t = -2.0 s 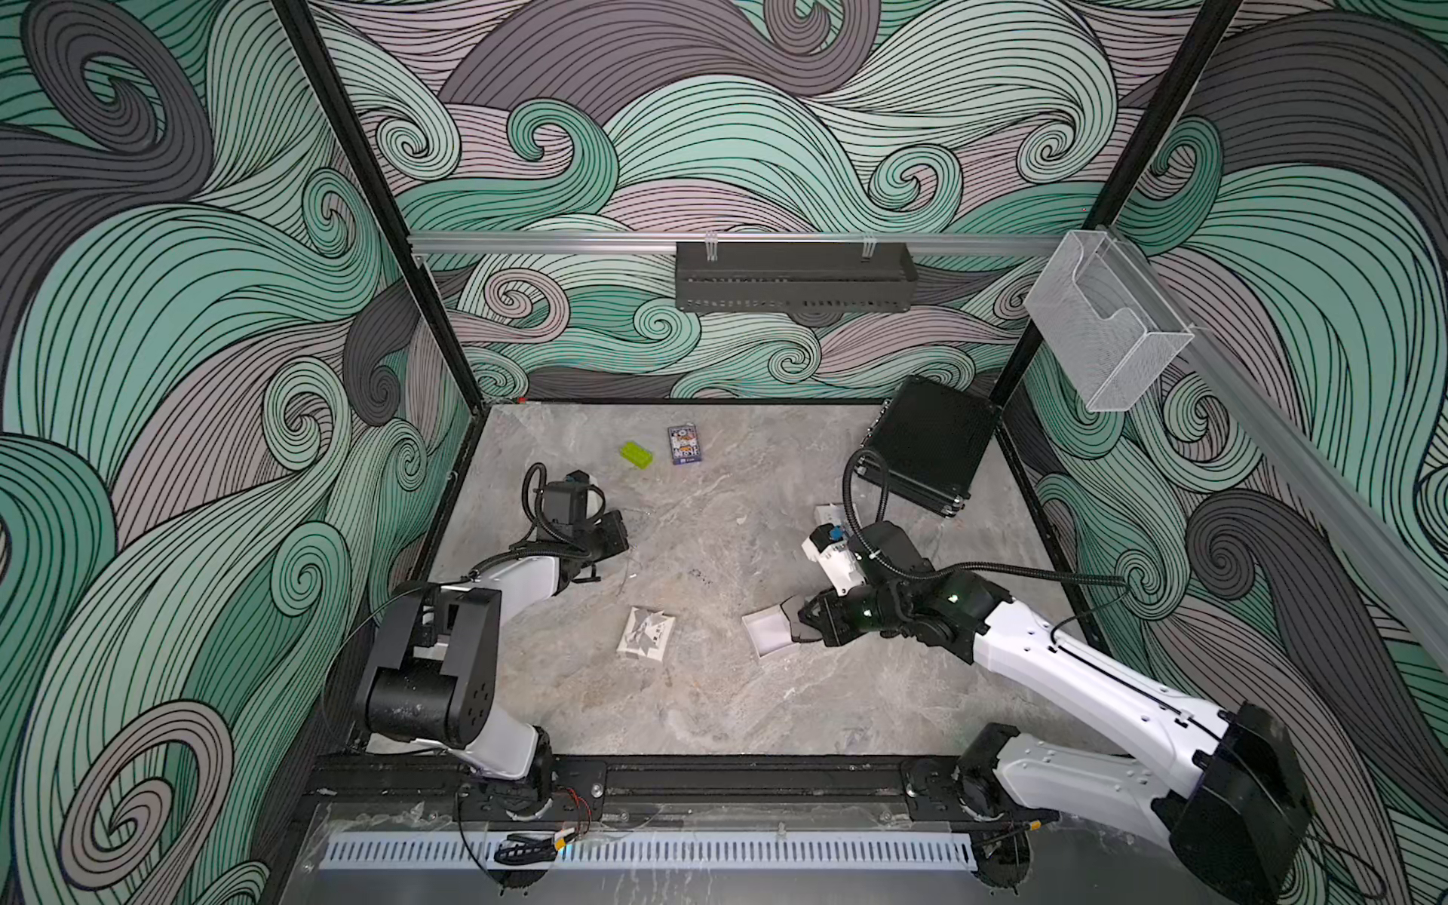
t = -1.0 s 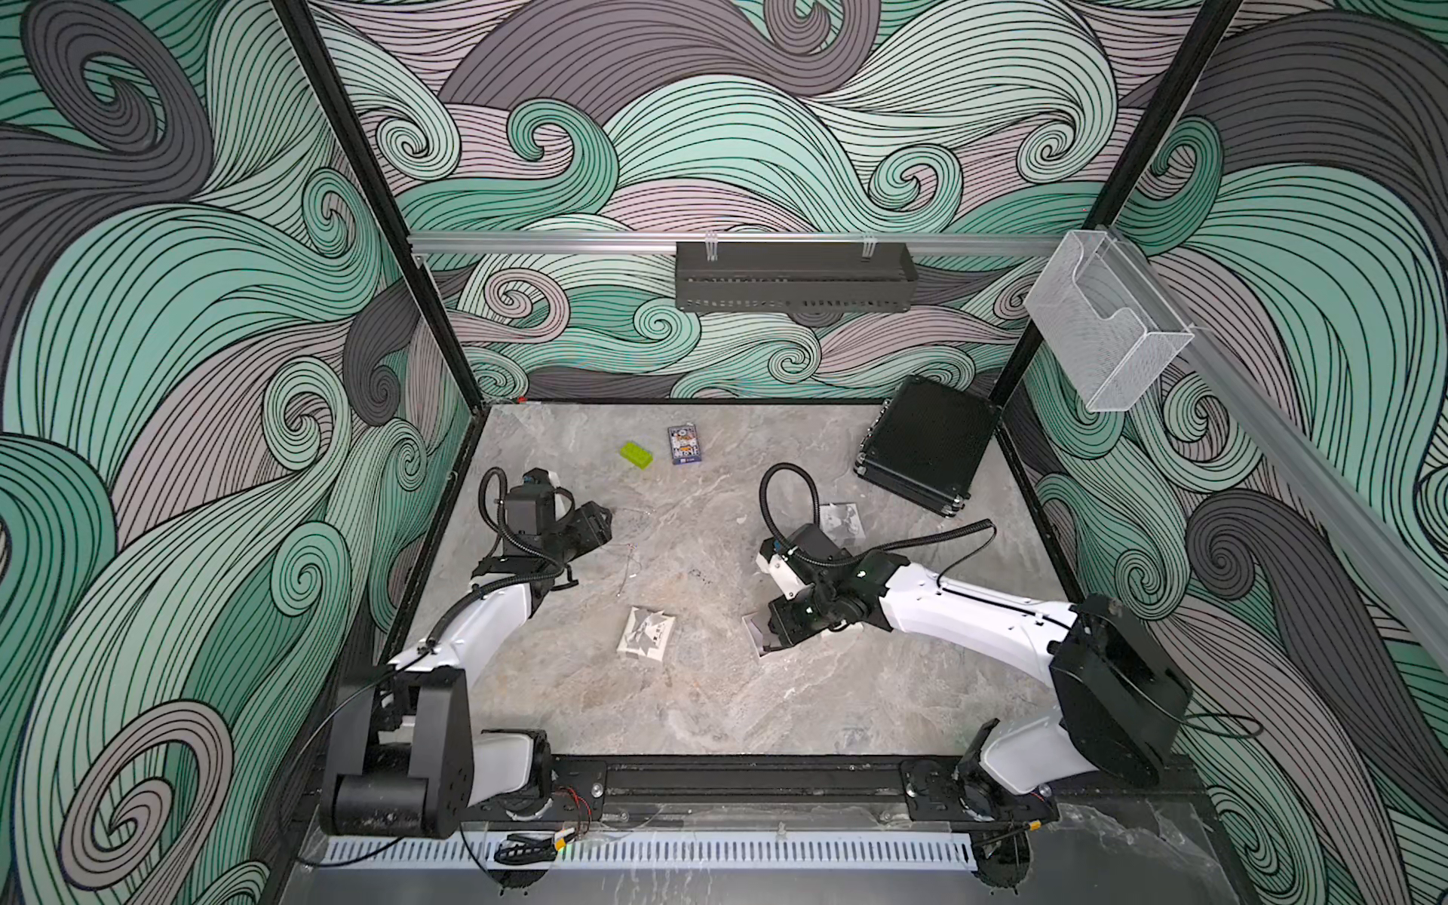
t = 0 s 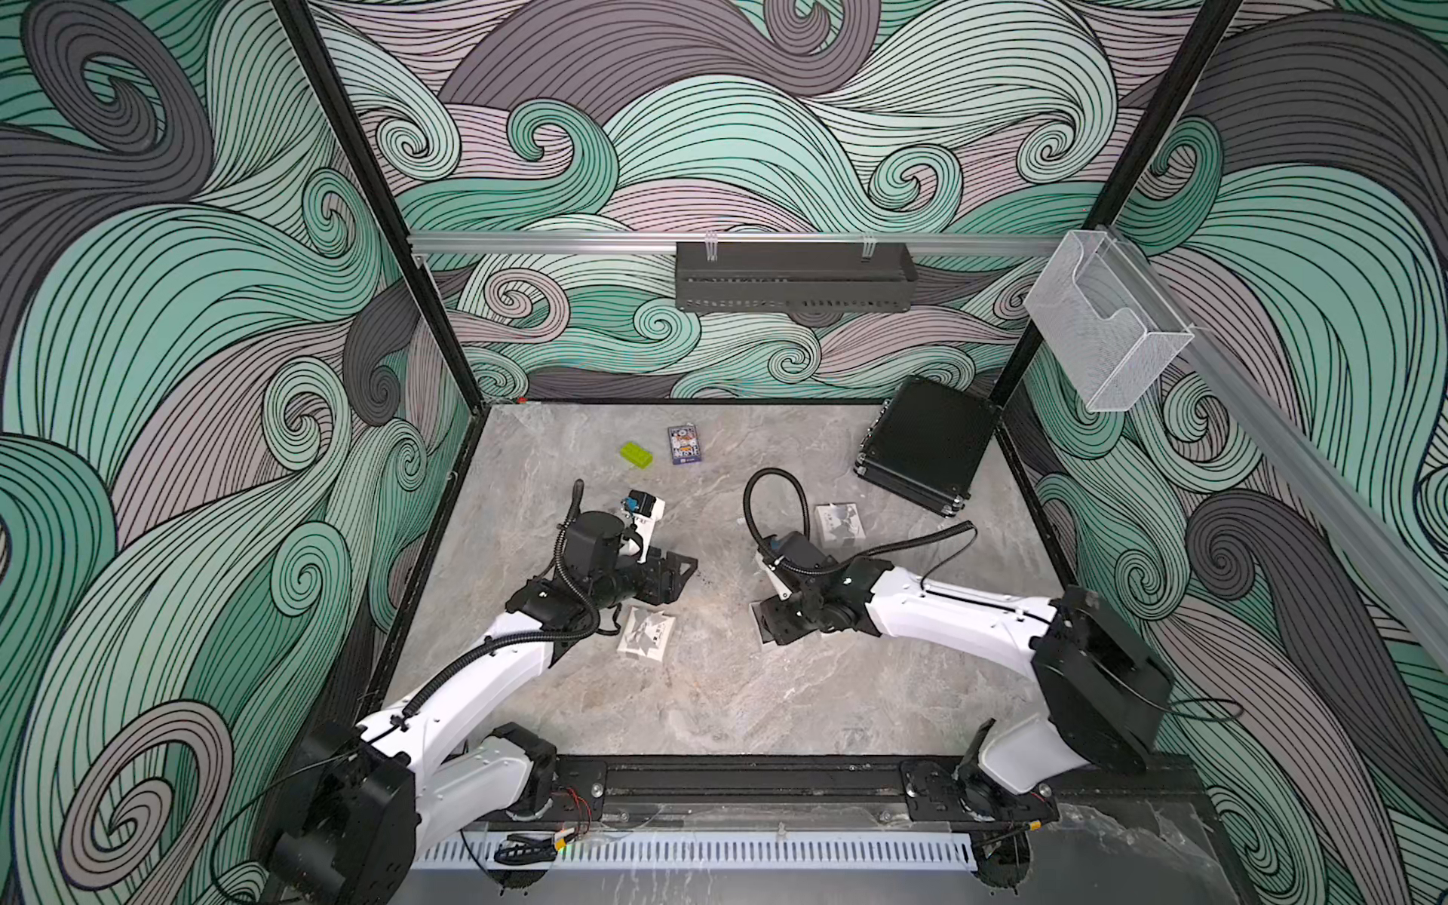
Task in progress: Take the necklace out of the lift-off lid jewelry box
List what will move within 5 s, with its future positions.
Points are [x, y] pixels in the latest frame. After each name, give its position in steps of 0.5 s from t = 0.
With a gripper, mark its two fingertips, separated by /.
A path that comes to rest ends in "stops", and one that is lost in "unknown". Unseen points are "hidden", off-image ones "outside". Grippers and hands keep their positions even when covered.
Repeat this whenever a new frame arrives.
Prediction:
white box lid with silver bow: hidden [835, 613] [831, 613] [830, 613] [830, 613] [830, 613] [827, 611] [820, 605] [799, 597] [791, 600] [787, 606]
robot's left gripper: [663, 554]/[695, 564] [721, 573]/[748, 597] [753, 592]/[776, 620] [756, 590]/[777, 618] [754, 591]/[775, 618] [730, 560]/[757, 585] [692, 573]/[723, 593] [699, 591]/[729, 611] [715, 604]/[741, 622] [730, 628]/[747, 642] [737, 630]/[750, 640]
robot's right gripper: [764, 624]/[788, 613] [816, 595]/[852, 588] [832, 608]/[871, 603] [833, 610]/[873, 605] [832, 610]/[872, 605] [824, 626]/[868, 618] [809, 622]/[852, 610] [814, 620]/[852, 609] [787, 605]/[823, 599] [778, 617]/[813, 613] [773, 618]/[809, 615]

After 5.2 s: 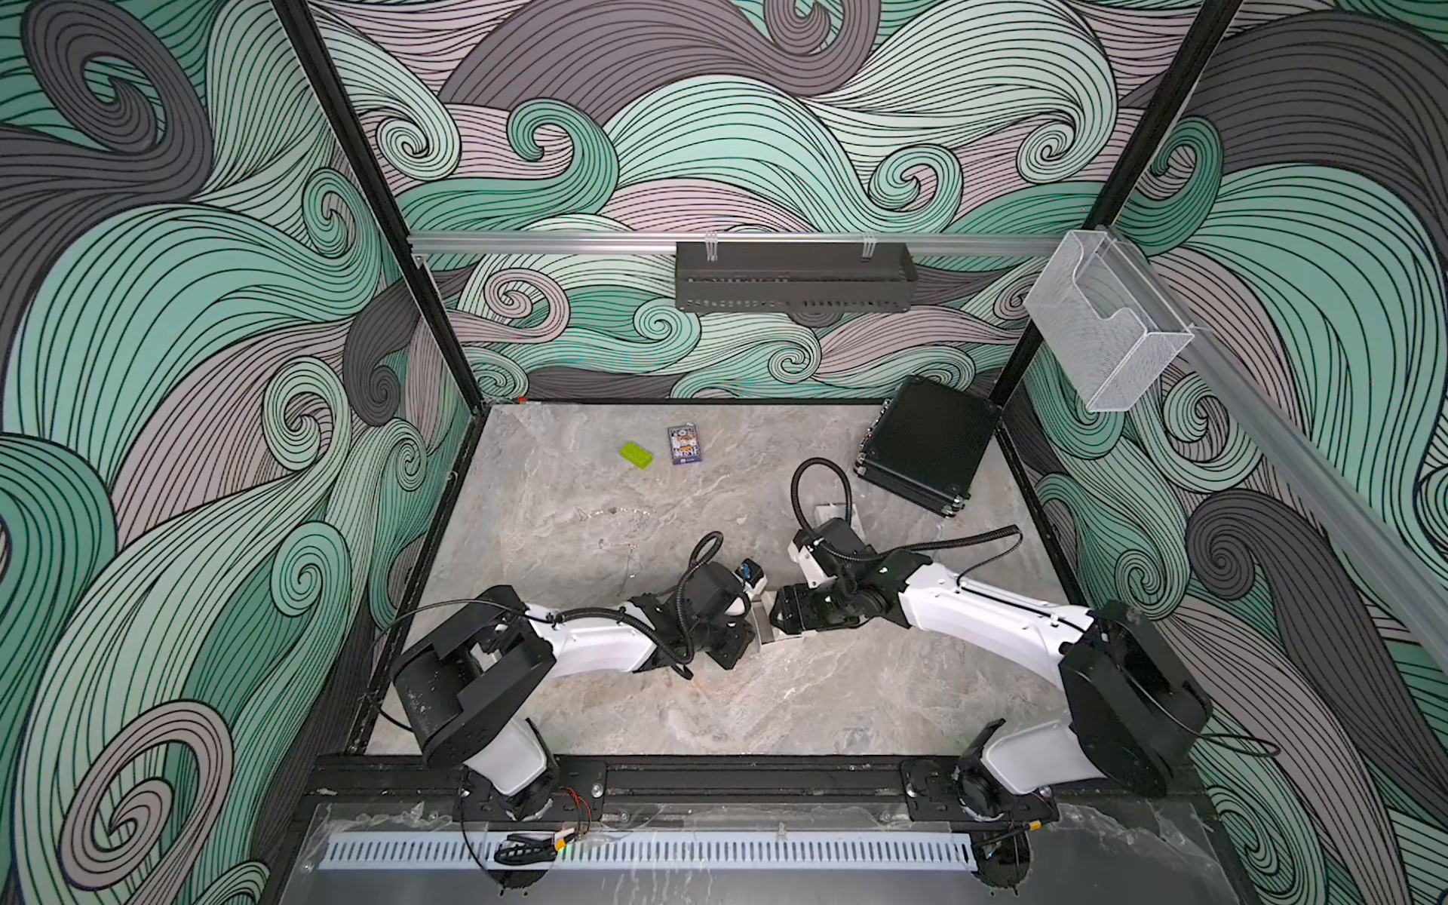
white box lid with silver bow: [785, 609] [785, 610] [785, 612] [784, 615] [782, 616] [781, 617] [781, 618] hidden hidden hidden [790, 529]
robot's left gripper: [739, 627]/[752, 637] [744, 626]/[755, 634] [748, 624]/[758, 632] [750, 623]/[760, 630] [746, 625]/[756, 632] [730, 620]/[742, 627] [714, 589]/[727, 596] [667, 565]/[688, 572] [628, 567]/[659, 571] [624, 573]/[656, 577] [619, 579]/[651, 582]
robot's right gripper: [771, 620]/[808, 617] [769, 621]/[806, 618] [771, 622]/[809, 619] [770, 623]/[809, 621] [765, 627]/[807, 624] [775, 620]/[812, 615] [774, 624]/[804, 620] [766, 626]/[815, 611] [763, 640]/[809, 620] [782, 585]/[817, 574] [773, 542]/[811, 534]

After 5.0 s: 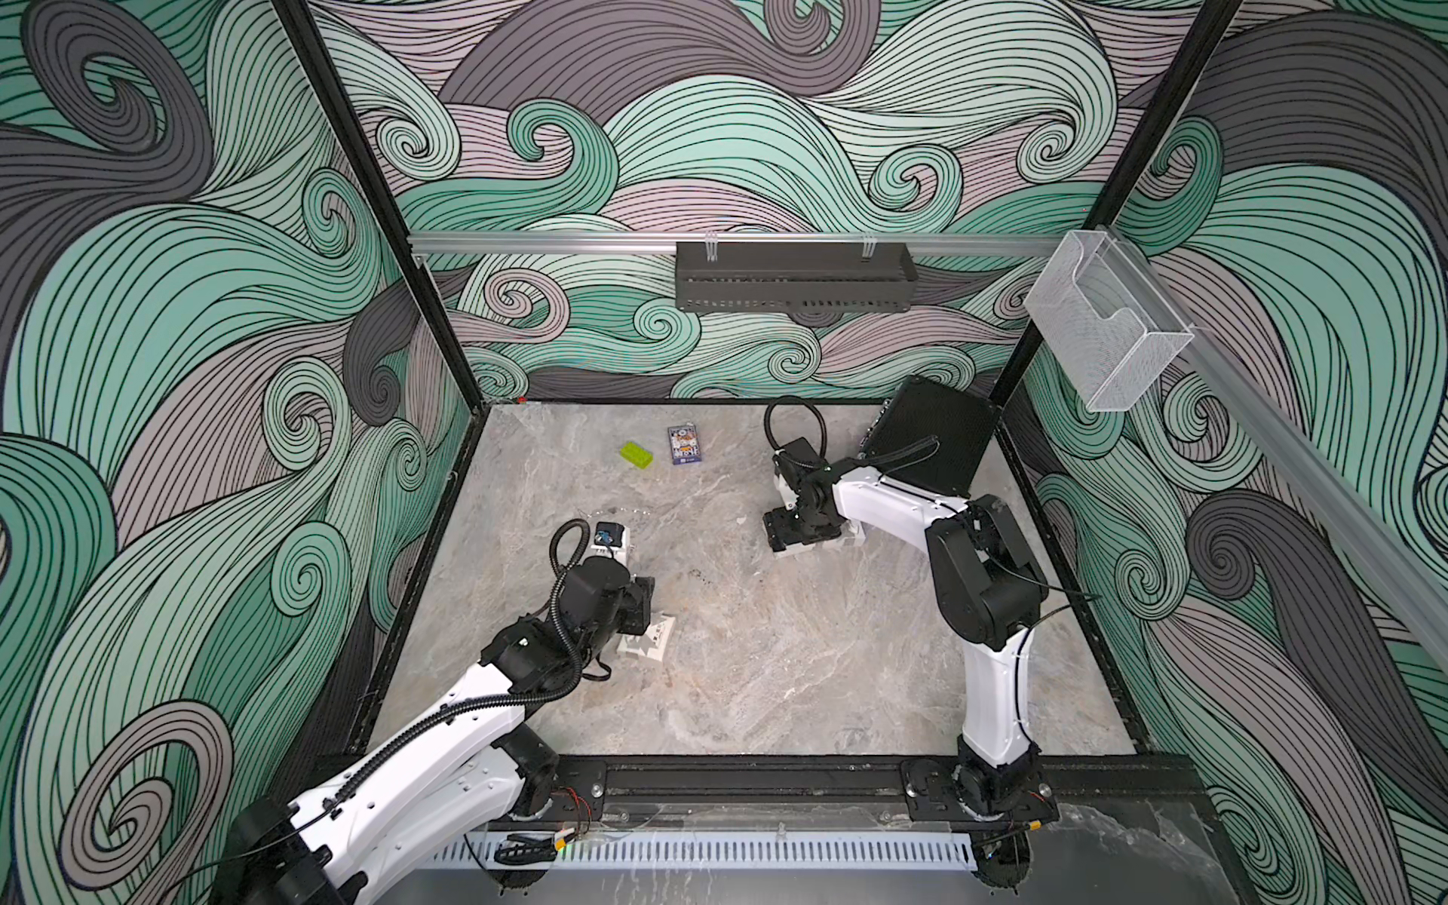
white box lid with silver bow: [647, 633] [648, 634] [663, 636] [700, 636] [717, 634] [715, 636] hidden hidden hidden hidden hidden
white jewelry box base: [647, 638] [648, 638] [663, 638] [700, 638] [717, 638] [715, 641] hidden hidden hidden hidden hidden
robot's left gripper: [619, 579]/[651, 582] [612, 605]/[653, 607] [620, 641]/[659, 641] [689, 633]/[719, 634] [652, 587]/[685, 585] [613, 579]/[651, 575] [599, 588]/[637, 581] [593, 593]/[631, 585] [590, 597]/[628, 589] [589, 598]/[627, 589] [630, 597]/[664, 595]
robot's right gripper: [773, 542]/[811, 534] [782, 539]/[828, 528] [797, 597]/[841, 584] [799, 616]/[841, 604] [761, 650]/[799, 634] [710, 639]/[745, 626] [684, 641]/[724, 617] [697, 652]/[738, 617] [690, 657]/[732, 620] [696, 653]/[733, 622] [729, 614]/[764, 598]

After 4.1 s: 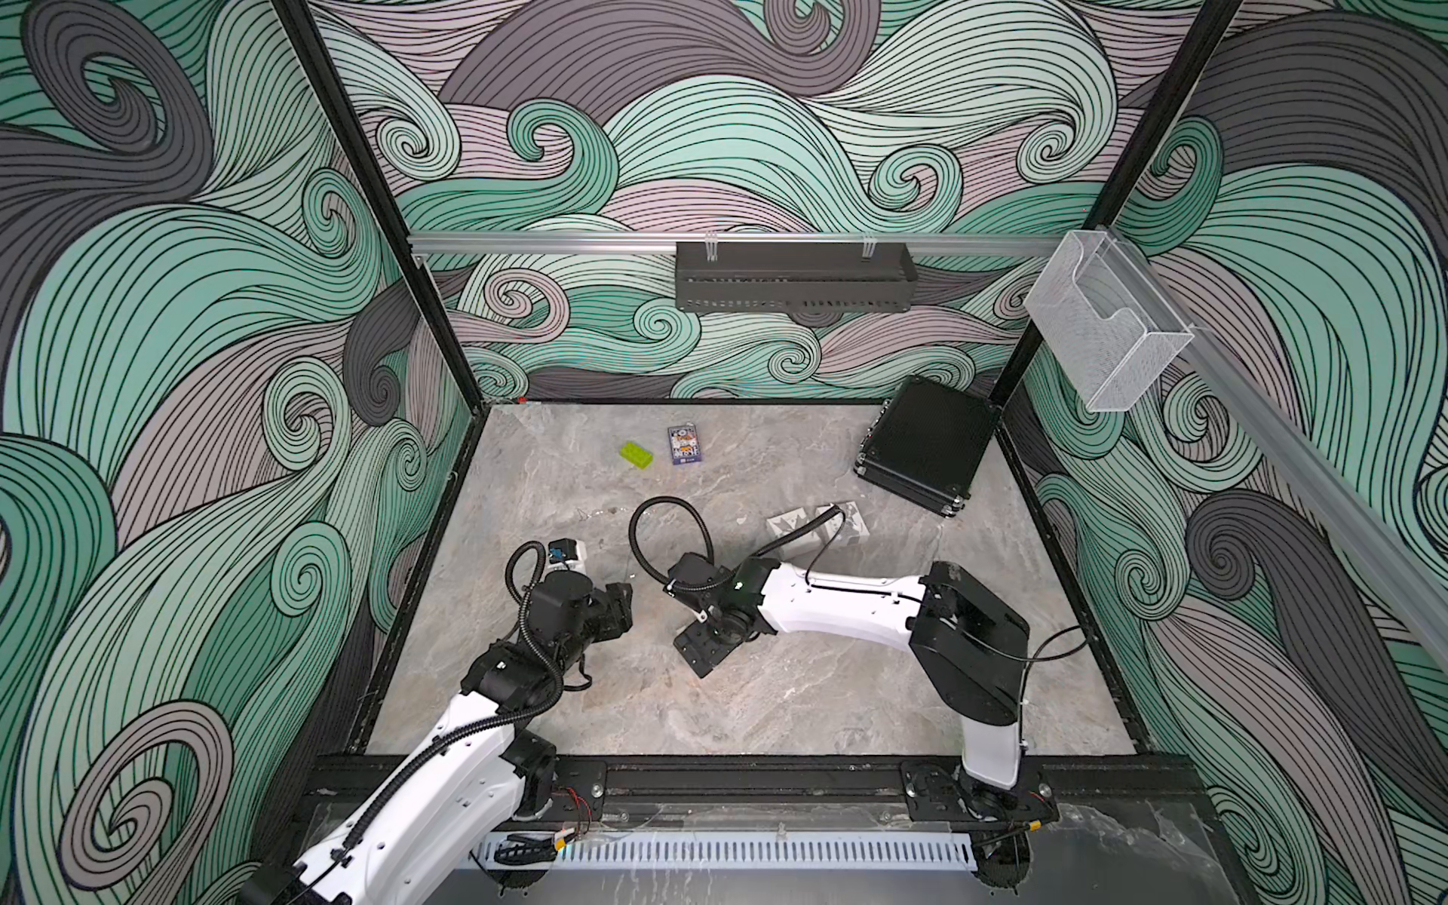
white box lid with silver bow: hidden hidden hidden [774, 543] [775, 532] [778, 530] [781, 535] [790, 537] [819, 561] [835, 597] [839, 609]
robot's left gripper: [590, 597]/[628, 588] [591, 599]/[629, 591] [649, 590]/[680, 590] [700, 550]/[721, 564] [751, 546]/[767, 574] [753, 537]/[772, 560] [757, 528]/[772, 545] stops
robot's right gripper: [693, 657]/[734, 621] [698, 654]/[735, 625] [740, 602]/[773, 589] [775, 548]/[792, 546] [776, 531]/[779, 531] [780, 532]/[779, 530] [781, 538]/[778, 535] [790, 540]/[793, 535] [810, 547]/[835, 549] [826, 603]/[869, 608] [809, 561]/[833, 562]

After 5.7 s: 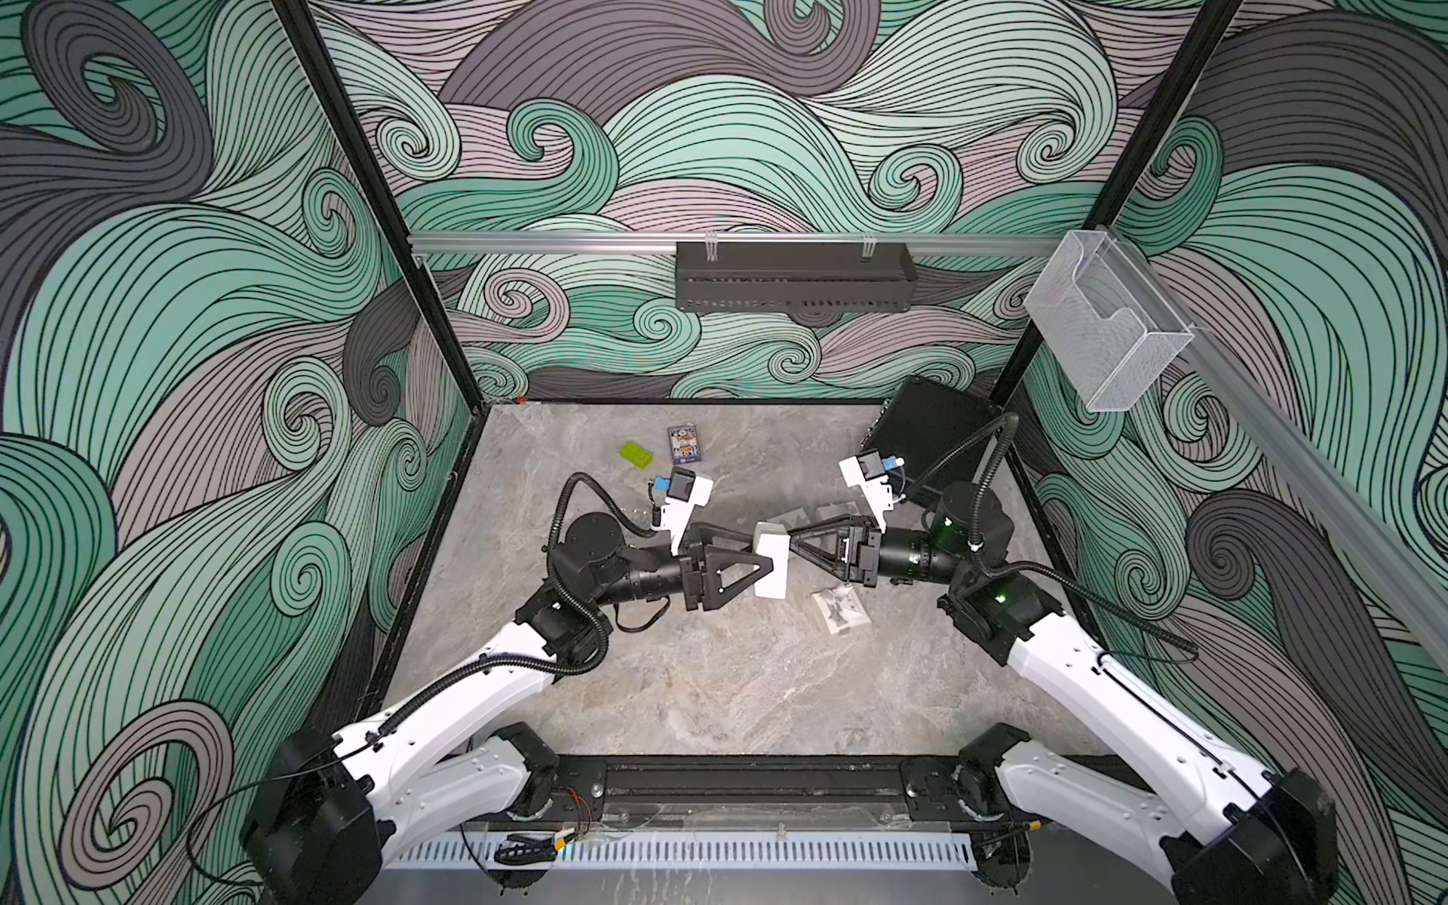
white jewelry box base: [771, 561] [771, 561] [771, 561] [771, 568] [783, 595] [778, 645] [776, 647] [776, 647] [776, 647] [775, 646] [762, 640]
gray foam insert: hidden hidden hidden hidden [790, 593] [778, 645] [776, 647] [776, 647] [776, 647] [775, 646] [762, 640]
robot's left gripper: [761, 544]/[771, 564] [762, 545]/[771, 566] [763, 542]/[771, 563] [756, 543]/[771, 568] [711, 542]/[741, 564] [675, 552]/[715, 567] [675, 585]/[713, 599] [682, 593]/[717, 607] [684, 602]/[717, 617] stops
robot's right gripper: [786, 541]/[787, 537] [781, 542]/[782, 538] [773, 547]/[773, 546] [779, 556]/[779, 556] [801, 585]/[802, 585] [796, 636]/[798, 636] [790, 641]/[802, 636] [787, 646]/[803, 640] [772, 649]/[790, 640] [764, 656]/[781, 646] [764, 646]/[768, 644]

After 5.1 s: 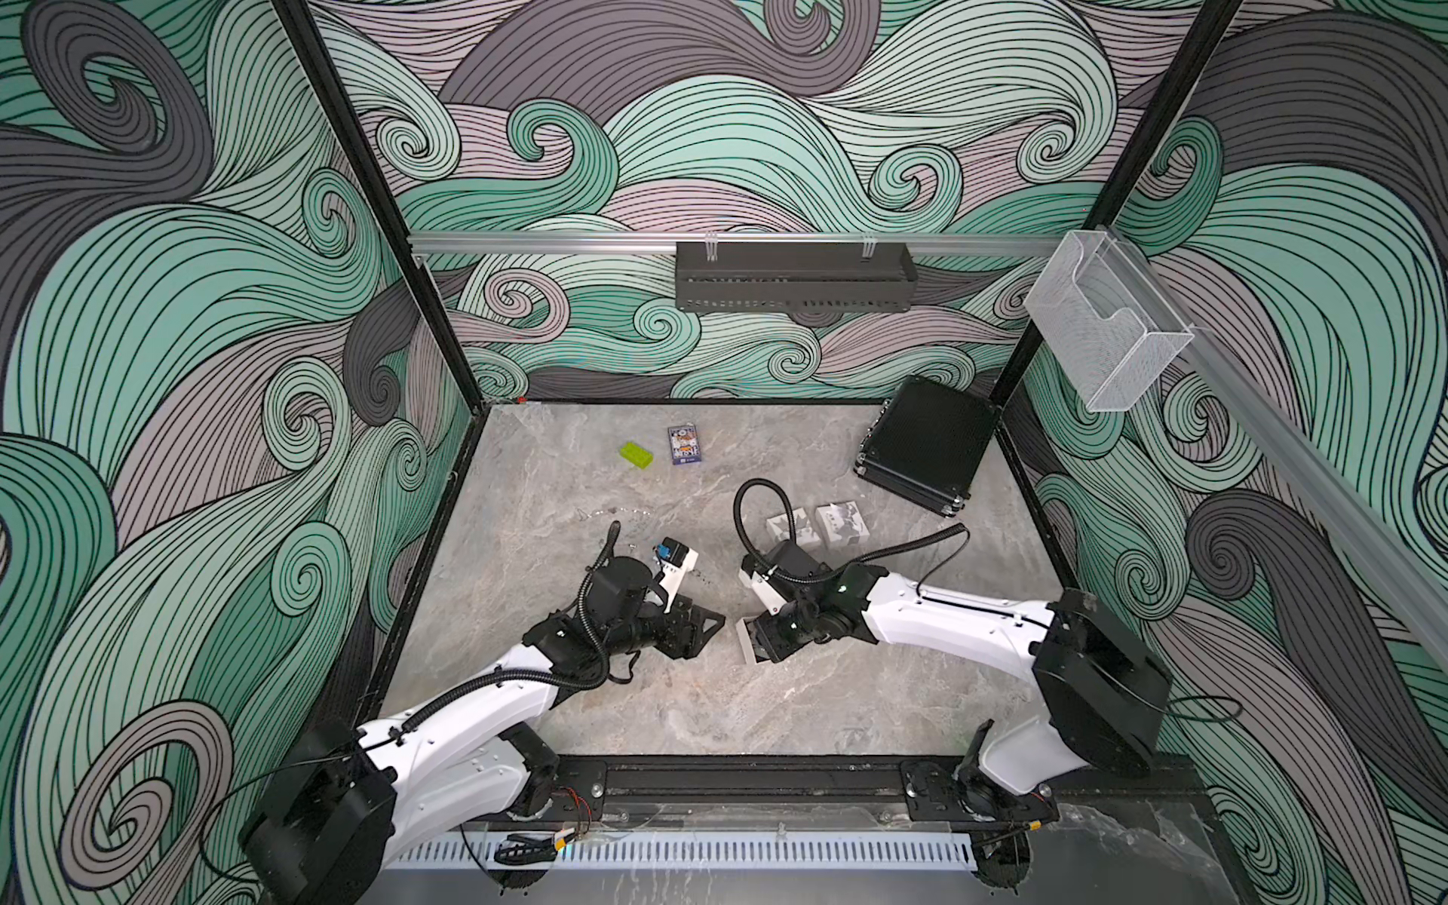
gray foam insert: [758, 638] [758, 636] [758, 636] [759, 635] [767, 625] [771, 604] [774, 596] stops
robot's left gripper: [693, 605]/[723, 621] [703, 605]/[732, 622] [718, 615]/[744, 629] [721, 616]/[747, 629] [716, 609]/[742, 622] [727, 603]/[750, 621] [740, 606]/[758, 628] [764, 594]/[778, 610] [774, 592]/[786, 604] [763, 593]/[779, 606] [778, 588]/[790, 597]
robot's right gripper: [760, 640]/[763, 638] [760, 635]/[763, 634] [759, 637]/[761, 636] [760, 640]/[762, 639] [766, 630]/[768, 629] [769, 603]/[772, 602] [771, 595]/[774, 593] [775, 592]/[778, 590] stops

